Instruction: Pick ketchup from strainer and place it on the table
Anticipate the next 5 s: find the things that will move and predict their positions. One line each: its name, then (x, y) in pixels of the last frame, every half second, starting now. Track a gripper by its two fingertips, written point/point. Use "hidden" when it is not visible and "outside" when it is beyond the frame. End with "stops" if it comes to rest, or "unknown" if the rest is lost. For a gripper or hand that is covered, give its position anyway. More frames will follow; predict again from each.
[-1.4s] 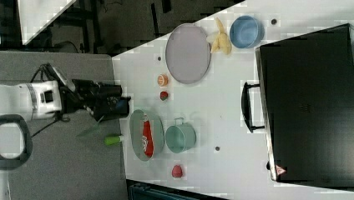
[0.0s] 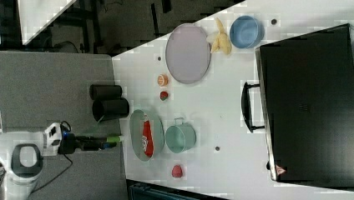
red ketchup bottle: (147, 137) (147, 137) (147, 137) (147, 137) (146, 136) (136, 128) (126, 121) (133, 115) (183, 112) (215, 111) (216, 113)
black robot gripper: (116, 145)/(121, 139) (127, 139)/(123, 137) (136, 136)/(128, 137) (144, 138)/(137, 139) (150, 139)/(142, 139) (141, 133)/(132, 132) (132, 127)/(121, 126) (140, 123)/(128, 121) (189, 123)/(177, 117) (221, 123)/(209, 115) (224, 122)/(210, 115)

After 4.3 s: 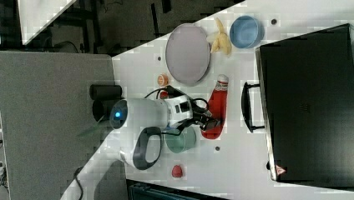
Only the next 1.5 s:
black robot gripper: (220, 123)/(209, 115) (223, 122)/(210, 115) (216, 120)/(201, 112) (177, 112)/(161, 102)

